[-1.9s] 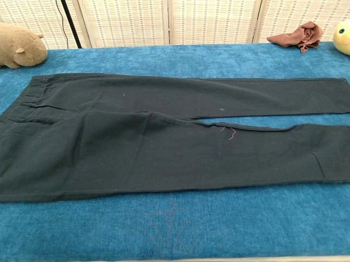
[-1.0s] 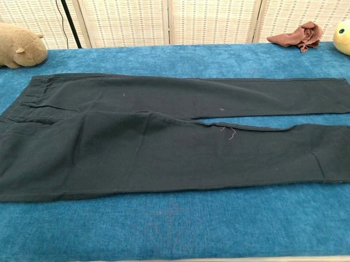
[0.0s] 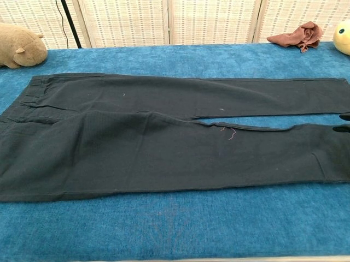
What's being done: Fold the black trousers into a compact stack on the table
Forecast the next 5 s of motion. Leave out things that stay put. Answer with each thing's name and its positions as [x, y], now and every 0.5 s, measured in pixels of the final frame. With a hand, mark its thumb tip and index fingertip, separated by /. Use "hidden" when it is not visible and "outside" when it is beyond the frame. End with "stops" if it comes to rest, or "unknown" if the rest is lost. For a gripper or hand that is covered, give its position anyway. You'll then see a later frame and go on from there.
left robot hand: outside outside outside outside outside outside outside outside [0, 188]/[2, 141] [0, 186]/[3, 138] [0, 181]/[2, 148]
right robot hand: [349, 170]/[333, 129] [349, 172]/[337, 133] [349, 171]/[341, 139] [349, 165]/[346, 146] outside outside outside outside outside outside outside

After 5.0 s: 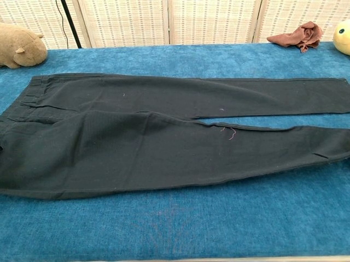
black trousers: [162, 132] [162, 132] [162, 132] [163, 122] [167, 111] [164, 101] [161, 96] [158, 95] [155, 91] [151, 89] [149, 91]
left robot hand: [0, 181]/[2, 148] outside outside outside outside outside [20, 52]/[26, 45] [32, 44]/[38, 41] [32, 32]/[38, 29] [27, 26]/[33, 23] [26, 27]/[32, 24]
right robot hand: outside outside outside outside [342, 90]/[341, 83] [336, 82]/[335, 75] [326, 76]/[327, 69] [317, 73]/[318, 66] [314, 71]/[315, 63] [316, 74]/[316, 52] [320, 70]/[322, 25]

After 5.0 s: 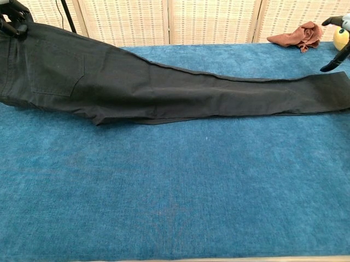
black trousers: [149, 91] [153, 93] [157, 96] [170, 99] stops
left robot hand: [26, 27]/[32, 24] [30, 43]/[35, 39] [37, 48]/[42, 45] [44, 58]/[47, 52] [46, 73]/[52, 38] [22, 102]/[40, 52] [16, 123]/[38, 74] [21, 123]/[39, 74] [22, 123]/[37, 75] [21, 117]/[33, 73] [18, 107]/[26, 85]
right robot hand: [320, 70]/[322, 25] [342, 68]/[345, 15] outside outside outside outside outside outside outside outside outside

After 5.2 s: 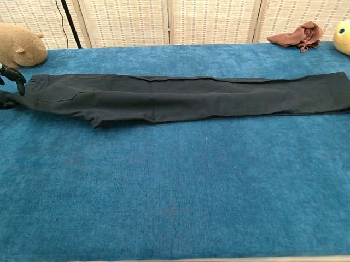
black trousers: [171, 98] [168, 97] [138, 101] [127, 103] [126, 97] [99, 96] [86, 97] [92, 96] [110, 92] [136, 88] [159, 88]
left robot hand: [16, 104]/[22, 94] [12, 95]/[15, 89] outside outside outside outside outside outside outside outside outside

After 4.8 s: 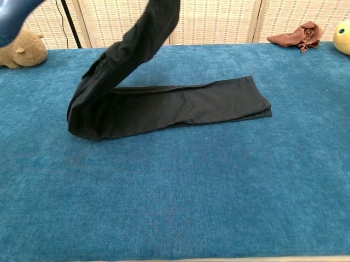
black trousers: [154, 86] [166, 91] [182, 99] [176, 104] stops
left robot hand: outside outside outside outside [102, 64]/[134, 10] [83, 106]/[112, 81] [79, 116]/[104, 97] [84, 121]/[110, 104] [83, 126]/[113, 105] [84, 127]/[116, 105] [88, 120]/[114, 108]

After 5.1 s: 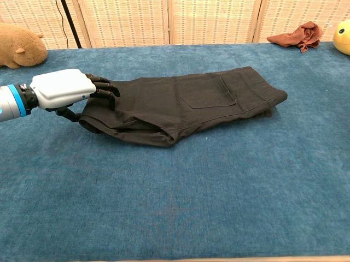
black trousers: [177, 104] [177, 105] [156, 106] [109, 108] [70, 114] [61, 113] [84, 108] [106, 111] [112, 114] [111, 117] [111, 117]
left robot hand: [89, 117]/[113, 110] [93, 111]/[107, 106] [68, 110]/[84, 104] [33, 98]/[52, 92] outside outside [32, 58]/[44, 49] [97, 65]/[119, 59] [137, 80]/[158, 76] [153, 81]/[186, 69] [131, 58]/[167, 23]

